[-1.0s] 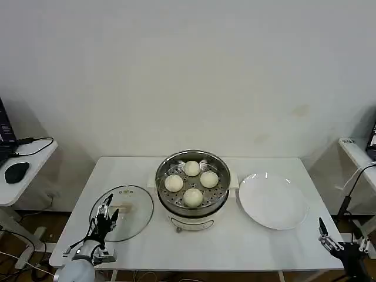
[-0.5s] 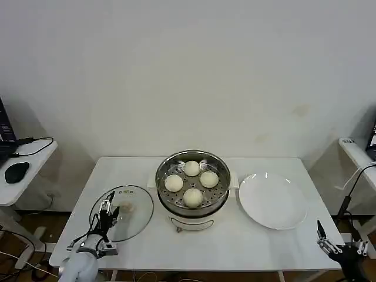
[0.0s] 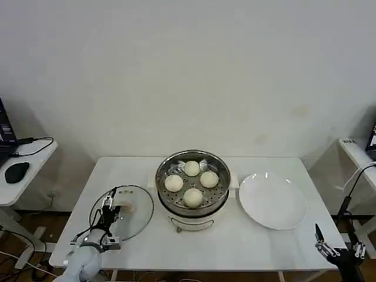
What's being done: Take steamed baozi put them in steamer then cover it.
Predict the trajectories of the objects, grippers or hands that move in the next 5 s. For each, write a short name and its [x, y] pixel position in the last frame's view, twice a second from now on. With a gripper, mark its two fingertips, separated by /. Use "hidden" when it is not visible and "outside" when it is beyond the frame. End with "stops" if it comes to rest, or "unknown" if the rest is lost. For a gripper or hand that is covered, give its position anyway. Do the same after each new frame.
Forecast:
round glass lid: [122, 213] [123, 212] [122, 210] [106, 198] [120, 183] [142, 168] [161, 164] [179, 168] [191, 171] [192, 174] [193, 176]
robot's left gripper: [119, 189]/[123, 202] [123, 196]/[123, 196] [125, 196]/[125, 196] [111, 186]/[111, 186] [101, 161]/[101, 161] [130, 148]/[130, 148] [165, 144]/[165, 144] [184, 152]/[184, 152] [195, 154]/[195, 154] [197, 158]/[197, 158] [198, 160]/[198, 160]
robot's right gripper: [320, 221]/[347, 223] [318, 221]/[345, 223] [317, 223]/[343, 224] [311, 220]/[337, 222] [307, 219]/[332, 219] [303, 221]/[329, 222] [299, 222]/[325, 223] [294, 222]/[319, 223] [293, 223]/[317, 224] [290, 224]/[314, 224] [289, 224]/[313, 224]

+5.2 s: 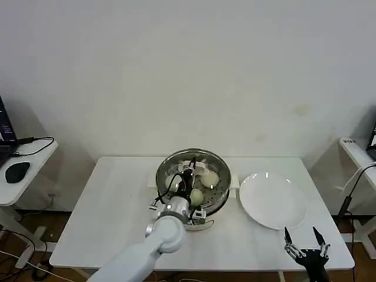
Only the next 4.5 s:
robot's left gripper: [199, 161]/[199, 161] [199, 161]/[199, 161] [200, 155]/[200, 169] [200, 154]/[200, 169] [200, 153]/[200, 168] [196, 155]/[197, 169] [192, 155]/[194, 170] [181, 160]/[189, 177] [133, 173]/[156, 184] [78, 196]/[105, 196]
robot's right gripper: [288, 224]/[313, 224] [287, 224]/[311, 224] [286, 224]/[310, 224] [285, 224]/[309, 224] [284, 225]/[308, 224] [282, 225]/[306, 224] [282, 225]/[305, 225] [280, 227]/[304, 226] [271, 222]/[294, 219] [263, 221]/[285, 216]

